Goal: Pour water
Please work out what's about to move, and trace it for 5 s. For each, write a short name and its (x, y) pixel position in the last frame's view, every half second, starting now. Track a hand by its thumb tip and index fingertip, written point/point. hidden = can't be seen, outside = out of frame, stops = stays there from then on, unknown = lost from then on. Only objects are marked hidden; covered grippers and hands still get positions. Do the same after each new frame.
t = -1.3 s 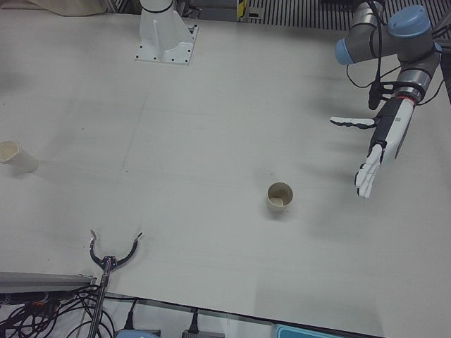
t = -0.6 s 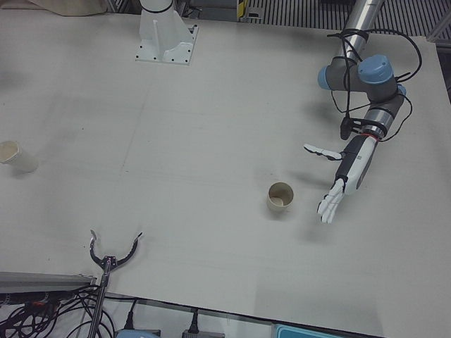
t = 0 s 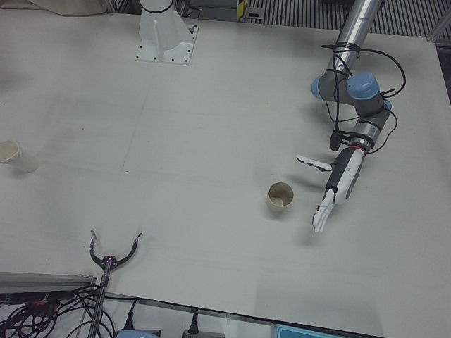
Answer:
beige cup: (280, 196) (280, 196) (280, 196) (280, 196) (278, 196) (277, 196) (277, 194) (276, 193) (278, 192) (277, 186) (273, 177)
right robot hand: (296, 157)/(314, 225) (289, 162)/(303, 227) (283, 166)/(293, 230) (277, 171)/(283, 232) (272, 171)/(276, 231) (267, 172)/(268, 229) (265, 177)/(263, 217) (264, 182)/(258, 205) (269, 179)/(261, 199) (268, 173)/(259, 191) (263, 165)/(255, 182)

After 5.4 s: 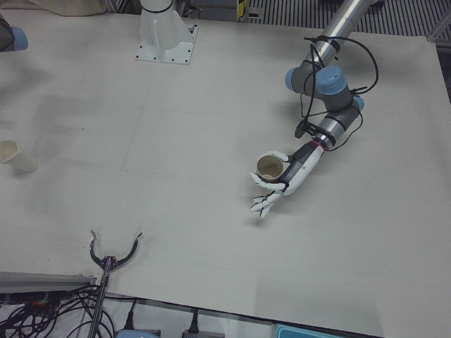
beige cup: (271, 170) (273, 170) (275, 171) (279, 171) (281, 171) (282, 172) (283, 172) (272, 172) (245, 171) (204, 161) (148, 140)
left robot hand: outside outside (15, 133)/(0, 179) (18, 138)/(0, 183) (23, 139)/(1, 184) (29, 139)/(3, 185) (30, 141)/(12, 173) (25, 140)/(15, 160) (10, 131)/(5, 152) (9, 121)/(3, 140) (24, 109)/(10, 124)
right robot hand: (259, 158)/(251, 173) (262, 158)/(254, 174) (265, 158)/(257, 174) (269, 158)/(261, 175) (271, 159)/(263, 175) (272, 159)/(265, 176) (273, 159)/(265, 176) (263, 159)/(254, 175) (236, 159)/(226, 173) (197, 148)/(184, 161) (144, 126)/(128, 137)

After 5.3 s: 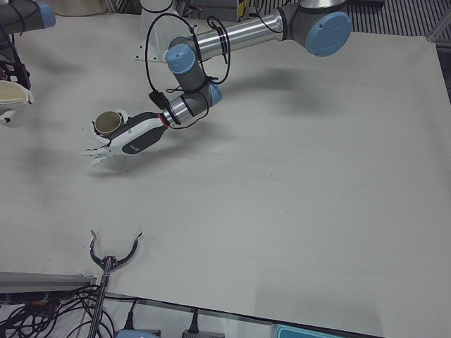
beige cup: (111, 127) (111, 123) (110, 120) (127, 125) (168, 143) (210, 160) (252, 175) (293, 183) (317, 188) stops
tall white cup: (10, 103) (26, 101) (41, 99) (51, 98) hidden hidden hidden hidden hidden hidden hidden
left robot hand: (33, 101)/(14, 114) (42, 97)/(36, 118) (51, 93)/(57, 122) (56, 90)/(70, 125) outside outside outside outside outside outside outside
right robot hand: (110, 112)/(92, 122) (109, 108)/(91, 118) (108, 105)/(90, 114) (124, 110)/(106, 120) (163, 128)/(148, 141) (203, 146)/(190, 162) (243, 161)/(233, 179) (281, 173)/(276, 188) (303, 177)/(304, 199) (302, 171)/(309, 211) (301, 164)/(314, 223)

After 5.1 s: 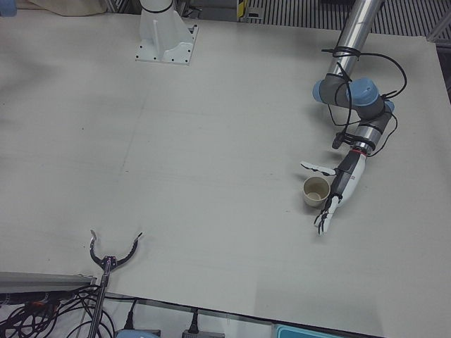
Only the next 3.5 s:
right robot hand: (301, 163)/(315, 225) (312, 166)/(331, 228) (316, 159)/(337, 222) (320, 150)/(340, 213) (323, 140)/(344, 205) stops

